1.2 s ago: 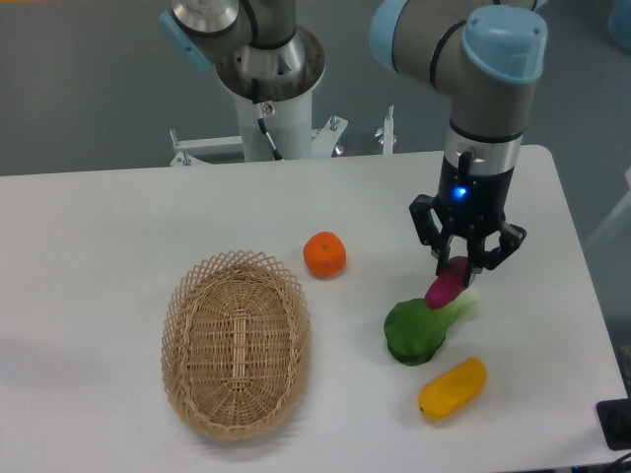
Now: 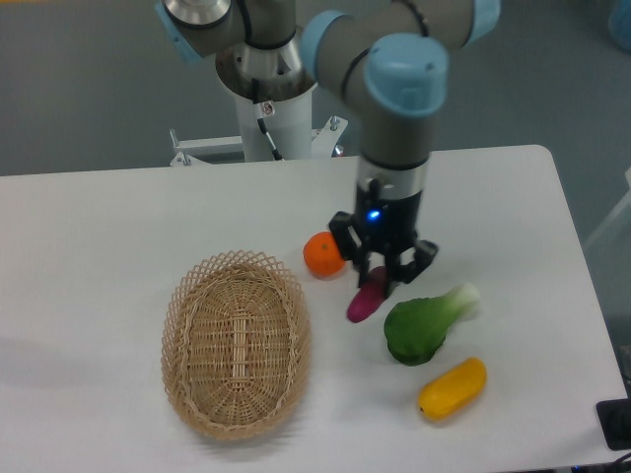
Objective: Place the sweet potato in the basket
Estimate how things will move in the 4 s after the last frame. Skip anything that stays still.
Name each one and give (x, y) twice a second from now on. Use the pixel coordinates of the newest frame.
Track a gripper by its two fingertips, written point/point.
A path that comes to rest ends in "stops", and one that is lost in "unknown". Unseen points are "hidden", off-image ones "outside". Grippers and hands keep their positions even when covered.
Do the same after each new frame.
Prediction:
purple sweet potato: (370, 294) (302, 323) (246, 349) (246, 354) (250, 357) stops
gripper: (385, 293)/(366, 286) (306, 321)/(288, 316) (256, 345)/(239, 340) (258, 351)/(243, 345) (262, 354)/(240, 346) (288, 367)/(238, 350) (401, 342)/(342, 326) (470, 283)/(414, 252) (476, 265)/(419, 233)

